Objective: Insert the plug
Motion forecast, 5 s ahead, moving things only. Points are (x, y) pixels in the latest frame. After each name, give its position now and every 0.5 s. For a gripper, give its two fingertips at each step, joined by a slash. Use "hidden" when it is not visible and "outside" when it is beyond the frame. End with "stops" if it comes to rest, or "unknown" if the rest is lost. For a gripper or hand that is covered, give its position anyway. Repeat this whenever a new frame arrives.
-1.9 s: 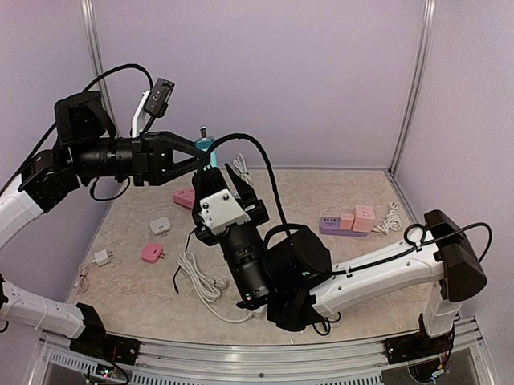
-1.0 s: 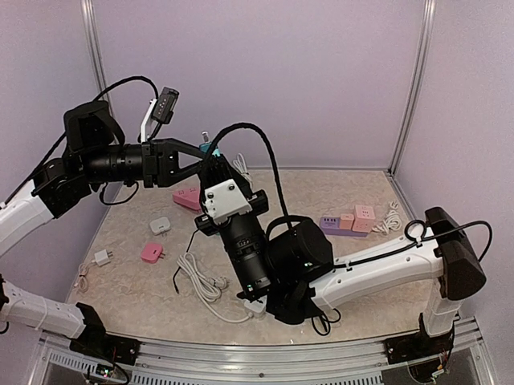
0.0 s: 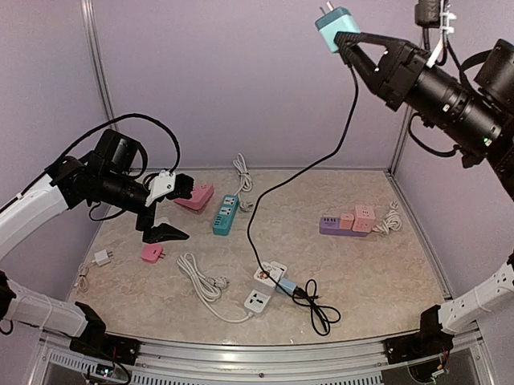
teal charger with black cable: (337, 29) (352, 86) (367, 144) (376, 181) (375, 184) (368, 189) (356, 193) (349, 197) (341, 202) (332, 210) (323, 217)
white power strip: (265, 290) (265, 290) (265, 290) (264, 292) (263, 288) (257, 270) (247, 254) stops
white cube socket adapter: (267, 278) (267, 278) (267, 278) (267, 278) (264, 275) (256, 257) (244, 241) stops
light blue charger with black cable: (287, 287) (287, 287) (287, 287) (286, 288) (284, 283) (274, 256) (259, 234) stops
robot's left gripper: (190, 197)/(187, 237) (216, 235)/(200, 275) (266, 261)/(248, 291) (269, 265)/(253, 290) (267, 270)/(259, 287) (248, 242)/(252, 258) (234, 235)/(246, 249) (222, 234)/(234, 259) (247, 212)/(217, 235) (254, 229)/(223, 245) (253, 236)/(229, 249)
robot's right gripper: (337, 37)/(344, 37) (381, 79)/(392, 78) (381, 162)/(391, 159) (374, 187)/(383, 185) (372, 192)/(381, 191) (365, 196)/(373, 194) (352, 201)/(361, 199) (347, 203)/(356, 201) (337, 209)/(346, 206) (330, 217)/(338, 213) (323, 222)/(331, 217)

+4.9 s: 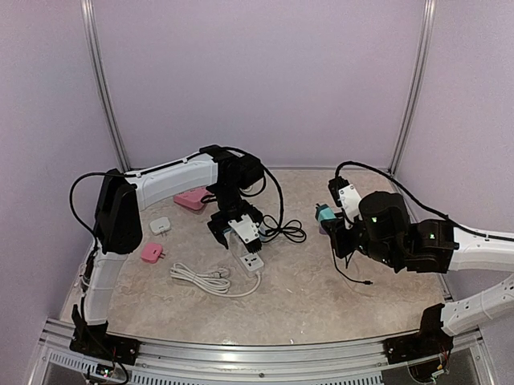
teal charger with black cable: (325, 215) (316, 227) (307, 252) (308, 258) (307, 252) (300, 253) (293, 258) (288, 262) (282, 267) (277, 269) (273, 267)
white power strip: (245, 254) (240, 258) (242, 262) (245, 264) stops
white cube socket adapter: (243, 241) (239, 247) (241, 251) (244, 253) (244, 253) (244, 253) (244, 253) (244, 256) (245, 258) stops
robot's left gripper: (254, 235)/(227, 249) (247, 240)/(231, 253) (243, 242)/(240, 259) (248, 239)/(250, 269) (236, 220)/(228, 256) (246, 235)/(234, 266) (250, 232)/(244, 256) (249, 243)/(243, 261) (248, 248)/(241, 267) (250, 252)/(241, 271) (251, 252)/(240, 270)
robot's right gripper: (323, 222)/(331, 218) (315, 230)/(323, 225) (305, 264)/(310, 258) (309, 264)/(314, 258) (312, 251)/(317, 245) (294, 264)/(297, 257) (294, 265)/(296, 259) (289, 264)/(291, 258) (286, 267)/(288, 261) (279, 273)/(282, 267) (276, 274)/(279, 267)

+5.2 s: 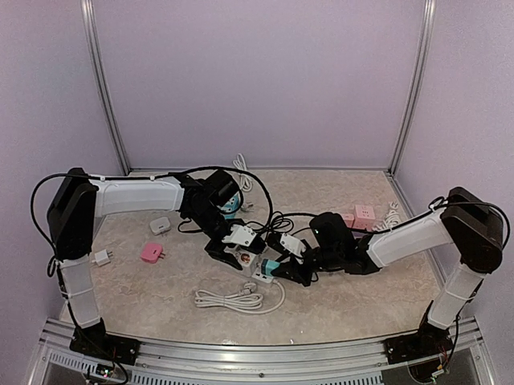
teal charger with black cable: (271, 268) (270, 268) (270, 267) (270, 268) (269, 269) (268, 268) (266, 267) (261, 263) (256, 264) (252, 267) (248, 269)
white power strip: (247, 268) (247, 268) (247, 268) (247, 268) (247, 268) (247, 268) (247, 268) (243, 265) (238, 268) (233, 273) (228, 277)
white cube socket adapter: (246, 261) (246, 261) (246, 261) (246, 261) (246, 261) (246, 261) (246, 261) (243, 257) (237, 260) (232, 264) (226, 267)
robot's left gripper: (252, 253)/(240, 270) (252, 253)/(241, 270) (252, 252)/(241, 270) (252, 253)/(241, 270) (252, 253)/(242, 270) (252, 253)/(241, 270) (254, 253)/(243, 270) (250, 250)/(240, 267) (250, 250)/(239, 268) (252, 255)/(231, 281) (227, 254)/(204, 282)
robot's right gripper: (272, 273)/(274, 266) (271, 273)/(273, 266) (272, 272)/(274, 265) (270, 276)/(272, 269) (270, 275)/(272, 268) (270, 273)/(273, 266) (269, 272)/(271, 265) (260, 267)/(262, 261) (258, 268)/(262, 259) (264, 256)/(278, 229) (277, 244)/(299, 221)

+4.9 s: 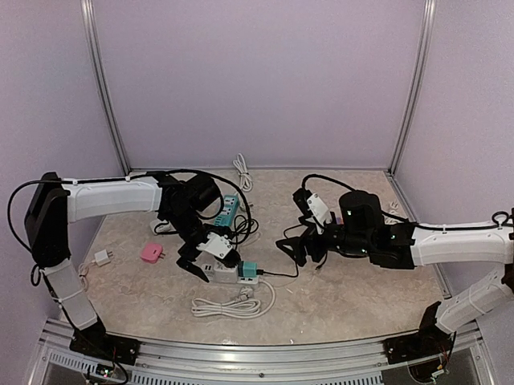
white charger with pale pink cable: (102, 257) (102, 257) (102, 257) (102, 257) (102, 257) (102, 257) (102, 257) (104, 240) (111, 179) (125, 137) (130, 140)
robot's left gripper: (230, 255)/(207, 281) (214, 249)/(194, 281) (147, 200)/(155, 229) (112, 231)/(131, 247) (97, 243)/(115, 257) (92, 248)/(104, 268) (99, 244)/(105, 262) (103, 259)/(105, 266) (107, 193)/(113, 201) (125, 130)/(132, 132) (134, 146)/(136, 145)
robot's right gripper: (277, 244)/(299, 221) (274, 228)/(301, 212) (297, 206)/(330, 199) (297, 208)/(329, 204) (287, 216)/(319, 215) (282, 225)/(312, 215) (281, 225)/(311, 218) (286, 229)/(316, 225) (281, 213)/(312, 207) (215, 143)/(253, 136) (129, 171)/(172, 153)

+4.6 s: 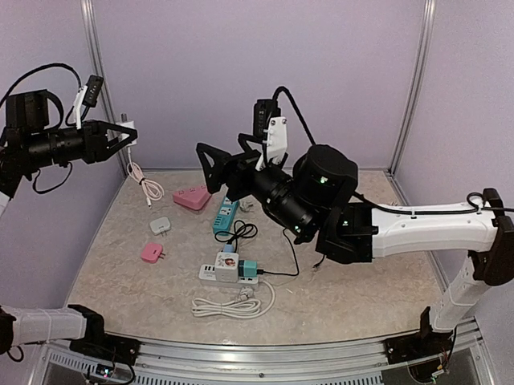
white charger with pale pink cable: (127, 132) (130, 141) (133, 149) (138, 152) (144, 160) (142, 191) (140, 222) (141, 243) (141, 244) (114, 232) (119, 229)
robot's left gripper: (128, 132)/(135, 133) (133, 146)/(135, 144) (138, 152)/(140, 149) (146, 155)/(147, 152) (151, 162)/(153, 159) (137, 154)/(142, 165) (128, 196)/(121, 240) (139, 239)/(134, 260) (137, 240)/(135, 251) (111, 220)/(109, 234) (122, 219)/(119, 233)
robot's right gripper: (199, 146)/(239, 137) (128, 170)/(170, 153) (129, 166)/(161, 154) (131, 165)/(155, 155) (143, 169)/(154, 165) (149, 183)/(160, 177) (142, 246)/(147, 235) (144, 259)/(149, 248) (142, 270)/(156, 237) (141, 246)/(166, 219) (124, 236)/(145, 217)

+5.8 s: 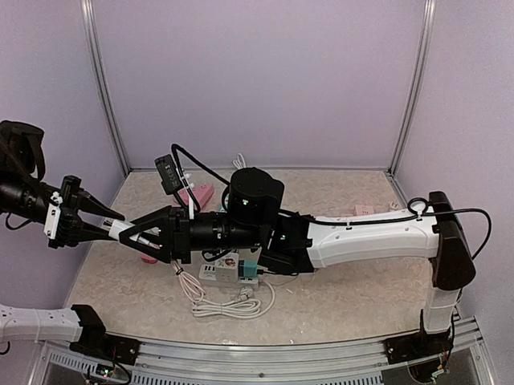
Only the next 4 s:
teal charger with black cable: (248, 269) (248, 269) (248, 269) (248, 269) (248, 269) (248, 270) (245, 276) (242, 276) (231, 274)
white power strip: (228, 277) (228, 277) (228, 277) (228, 277) (228, 277) (229, 281) (227, 297) (225, 298) (216, 294)
white cube socket adapter: (226, 267) (226, 267) (226, 267) (226, 267) (226, 267) (227, 272) (226, 285) (224, 286) (214, 282)
light blue charger with black cable: hidden (229, 249) (229, 249) (229, 249) (229, 249) (224, 254) (213, 271) (210, 273) (201, 269)
white charger with pale pink cable: (121, 230) (203, 214) (274, 236) hidden hidden hidden hidden hidden hidden
robot's left gripper: (125, 221)/(121, 235) (157, 198)/(142, 251) (211, 221)/(200, 246) (205, 241)/(197, 253) (208, 258)/(196, 274) (210, 274)/(196, 288) (202, 297)/(186, 312) (195, 275)/(177, 295) (207, 251)/(193, 274)
robot's right gripper: (121, 237)/(127, 231) (197, 217)/(211, 214) (270, 240)/(286, 237) (259, 276)/(274, 273) (261, 278)/(274, 278) (262, 279)/(275, 279) (260, 280)/(273, 281) (260, 291)/(273, 290) (249, 279)/(261, 278)

